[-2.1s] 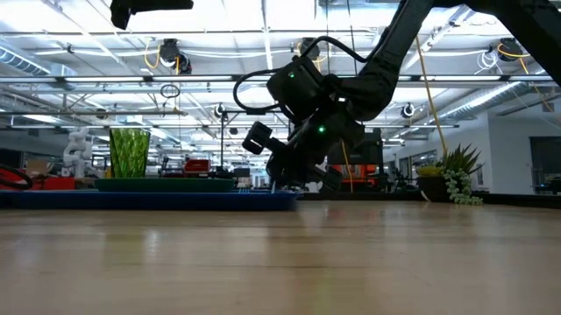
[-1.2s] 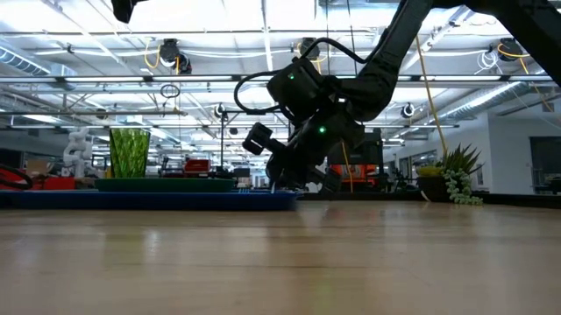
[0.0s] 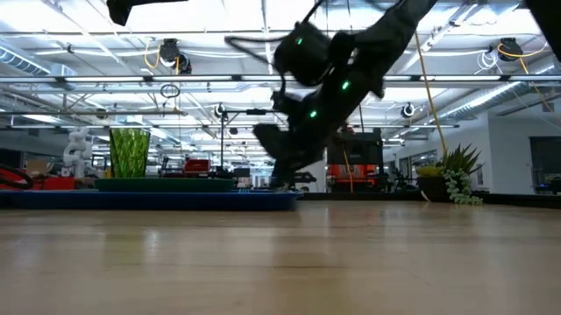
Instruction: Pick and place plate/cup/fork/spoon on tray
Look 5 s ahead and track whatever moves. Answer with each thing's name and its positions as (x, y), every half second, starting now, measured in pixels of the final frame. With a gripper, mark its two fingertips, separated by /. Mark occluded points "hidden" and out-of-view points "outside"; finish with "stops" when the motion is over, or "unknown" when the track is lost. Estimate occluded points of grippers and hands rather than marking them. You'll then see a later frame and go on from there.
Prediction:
robot's left gripper: outside (195, 22)/(197, 13) (212, 28)/(215, 20) (217, 33)/(220, 26) (217, 33)/(220, 26) (225, 60)/(228, 56) (228, 63)/(231, 60) (223, 75)/(226, 72) (219, 83)/(222, 80) (217, 90)/(220, 88) (196, 101)/(198, 99)
robot's right gripper: (275, 174)/(281, 174) (336, 127)/(339, 127) (393, 100)/(392, 103) (422, 81)/(422, 81) (436, 74)/(436, 74) (442, 76)/(442, 76) (446, 66)/(446, 66) (440, 75)/(440, 75) (438, 72)/(438, 72) (440, 81)/(440, 81) (440, 82)/(440, 82)

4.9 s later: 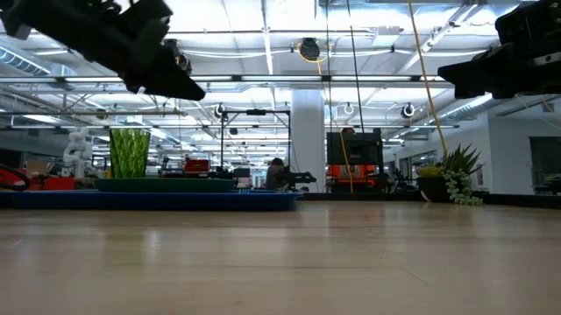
robot's left gripper: (203, 96)/(206, 94) (175, 108)/(174, 106) (163, 90)/(163, 90) (156, 89)/(156, 89) (153, 85)/(153, 85) (145, 96)/(144, 96) (138, 96)/(137, 96) (131, 83)/(131, 83) (128, 69)/(128, 69) (133, 72)/(132, 72) (134, 69)/(132, 68)

